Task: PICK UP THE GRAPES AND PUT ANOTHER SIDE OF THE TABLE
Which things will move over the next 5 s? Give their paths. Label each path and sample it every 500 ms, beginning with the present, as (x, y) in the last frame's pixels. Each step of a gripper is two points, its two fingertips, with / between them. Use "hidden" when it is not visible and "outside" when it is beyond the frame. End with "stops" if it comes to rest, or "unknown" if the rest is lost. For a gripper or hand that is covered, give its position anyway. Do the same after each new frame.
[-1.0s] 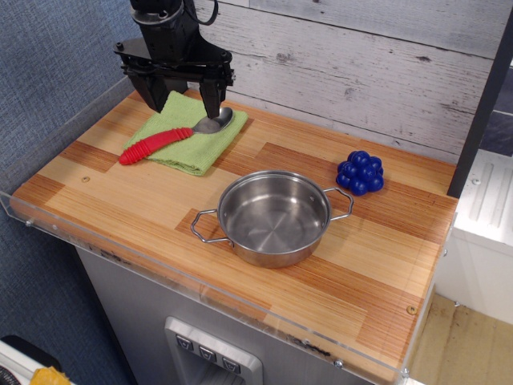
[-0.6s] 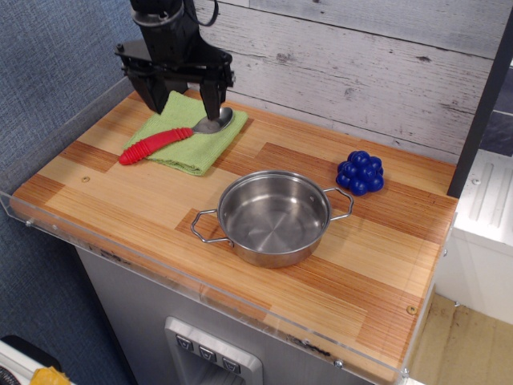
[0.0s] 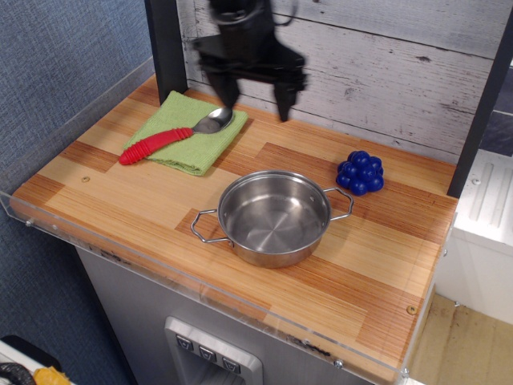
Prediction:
blue toy grapes: (360, 172) (360, 172) (360, 172) (359, 172) (357, 172) (357, 163) (357, 154) (319, 131) (244, 137) (190, 171) (152, 184)
black robot gripper: (229, 107)/(284, 120) (315, 120)/(367, 136) (333, 136)/(382, 156) (334, 157)/(380, 177) (339, 164)/(374, 180) (340, 156)/(374, 171) (341, 148)/(375, 163) (301, 122)/(339, 135) (222, 133)/(264, 139) (167, 168)/(211, 170) (128, 184)/(172, 182)

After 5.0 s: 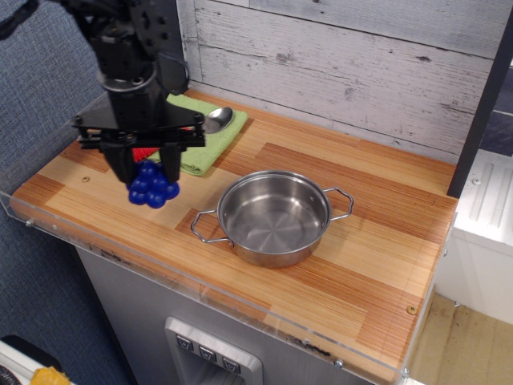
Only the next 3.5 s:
blue toy grapes: (152, 184) (148, 207) (144, 219) stops
black robot gripper: (128, 184)/(172, 182) (125, 207)/(168, 204) (117, 217)/(170, 210) (106, 203)/(168, 201) (113, 156)/(180, 161) (89, 131)/(157, 142) (66, 106)/(134, 122) (3, 115)/(79, 127)

